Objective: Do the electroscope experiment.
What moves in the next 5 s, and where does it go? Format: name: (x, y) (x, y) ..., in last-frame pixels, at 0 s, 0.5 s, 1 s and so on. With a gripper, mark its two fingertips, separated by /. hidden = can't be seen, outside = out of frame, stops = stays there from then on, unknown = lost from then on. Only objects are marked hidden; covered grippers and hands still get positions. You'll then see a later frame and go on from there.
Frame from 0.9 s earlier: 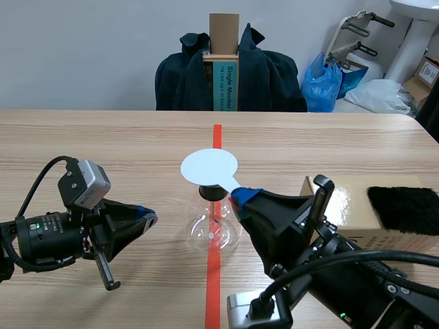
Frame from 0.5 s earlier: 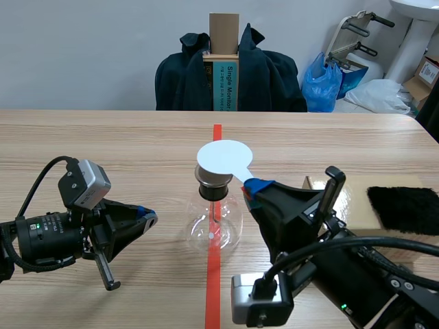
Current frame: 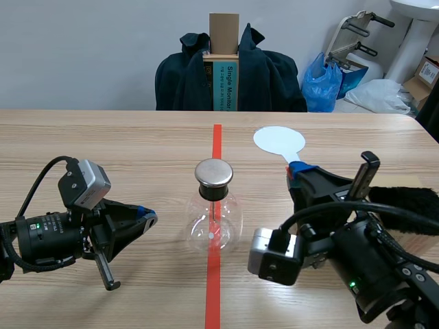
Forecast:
white round paddle with red-taped handle: (283, 148) (248, 160) (227, 169) (227, 169) (272, 151) (327, 183) (359, 196) (358, 213) stops
robot's left gripper: (152, 215)/(152, 215) (152, 215)/(152, 215) (152, 215)/(152, 215) (152, 215)/(152, 215) (152, 215)/(152, 215) (152, 215)/(152, 215) (151, 225)/(151, 225) (151, 226)/(151, 226) (93, 220)/(105, 268) (87, 210)/(108, 285) (87, 211)/(108, 285)
robot's right gripper: (290, 173)/(291, 172) (268, 182)/(268, 181) (244, 197)/(244, 196) (243, 199)/(243, 198) (283, 176)/(283, 175) (335, 205)/(336, 204) (372, 217)/(373, 217) (363, 244)/(364, 243) (360, 262)/(382, 221) (400, 305)/(438, 259) (377, 133)/outside

